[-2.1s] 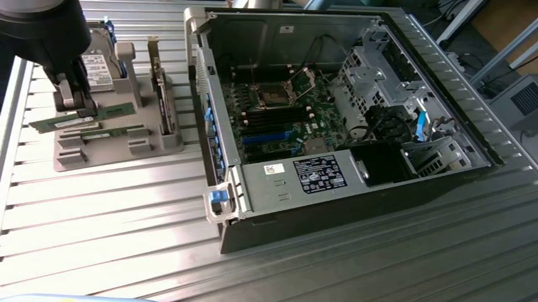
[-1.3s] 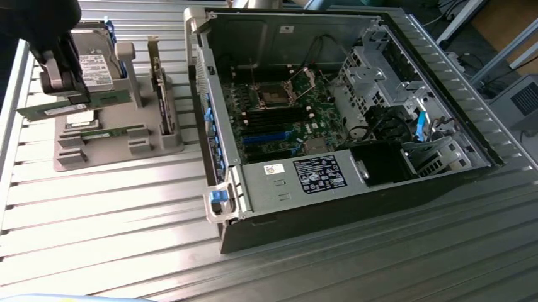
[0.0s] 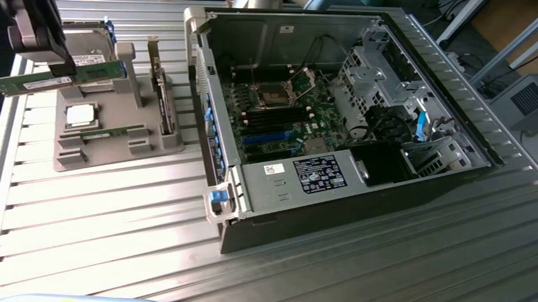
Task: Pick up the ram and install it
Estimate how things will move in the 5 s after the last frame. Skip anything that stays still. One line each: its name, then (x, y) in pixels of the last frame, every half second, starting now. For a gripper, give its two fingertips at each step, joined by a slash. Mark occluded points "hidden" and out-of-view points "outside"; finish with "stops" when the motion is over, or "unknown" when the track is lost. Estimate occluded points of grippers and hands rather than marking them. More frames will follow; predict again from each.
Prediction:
green RAM stick: (61, 78) (56, 71) (57, 67) (66, 66) (79, 65) (94, 65) (110, 64) (127, 64) (144, 63) (163, 63) (183, 62)
gripper: (67, 103)/(66, 104) (62, 94)/(61, 95) (61, 91)/(60, 92) (69, 91)/(68, 92) (81, 91)/(80, 93) (92, 92)/(92, 93) (103, 92)/(102, 94) (118, 93)/(118, 94) (129, 93)/(129, 95) (143, 94)/(143, 95) (163, 95)/(162, 96)

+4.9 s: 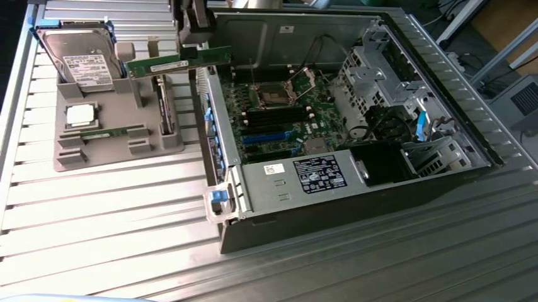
green RAM stick: (179, 62) (197, 62) (215, 61) (231, 60) (249, 60) (263, 60) (275, 60) (287, 59) (300, 59) (316, 59) (321, 59)
gripper: (157, 95)/(157, 96) (176, 95)/(176, 97) (190, 96)/(190, 97) (209, 97)/(209, 98) (228, 97)/(228, 99) (242, 98)/(242, 99) (254, 99)/(254, 100) (265, 99)/(265, 100) (277, 100)/(278, 101) (293, 100)/(294, 102) (308, 101)/(309, 102)

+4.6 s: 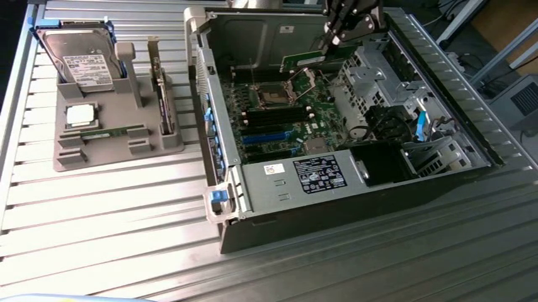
green RAM stick: (319, 59) (322, 59) (324, 59) (325, 60) (325, 60) (325, 62) (322, 64) (319, 67) (314, 71) (308, 76) (303, 79)
gripper: (299, 100)/(299, 102) (309, 101)/(309, 102) (309, 101)/(310, 102) (309, 101)/(310, 103) (311, 104)/(312, 105) (313, 107)/(313, 108) (313, 107)/(313, 108) (310, 110)/(310, 111) (304, 117)/(305, 118) (299, 123)/(300, 124) (295, 127)/(295, 128)

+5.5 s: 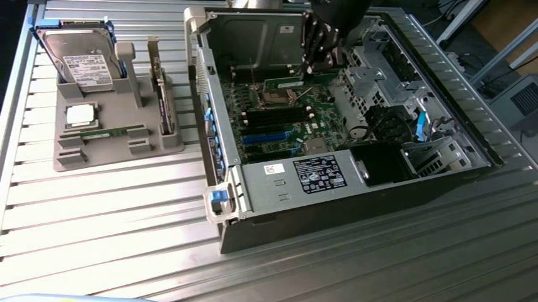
green RAM stick: (298, 83) (295, 86) (293, 89) (290, 92) (288, 94) (286, 97) (284, 99) (283, 102) (282, 105) (281, 107) (280, 110)
gripper: (293, 130)/(293, 131) (290, 133)/(291, 134) (289, 137)/(289, 138) (288, 140)/(288, 141) (286, 145)/(286, 147) (284, 147)/(284, 149) (278, 148)/(279, 149) (283, 150)/(283, 151) (282, 155)/(282, 157) (280, 160)/(280, 161) (281, 161)/(281, 163)

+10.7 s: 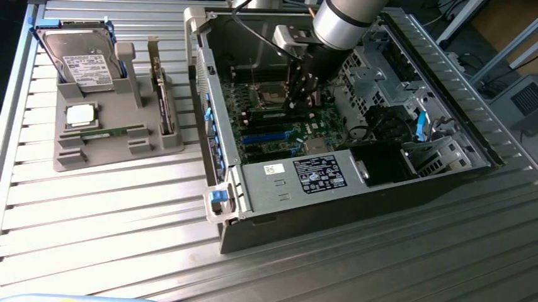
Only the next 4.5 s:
gripper: (281, 165)/(281, 166) (281, 165)/(281, 166) (281, 166)/(282, 167) (281, 166)/(282, 168) (281, 167)/(281, 168) (281, 163)/(282, 169) (282, 157)/(283, 164) (286, 159)/(286, 159) (303, 159)/(303, 159) (303, 159)/(303, 159)

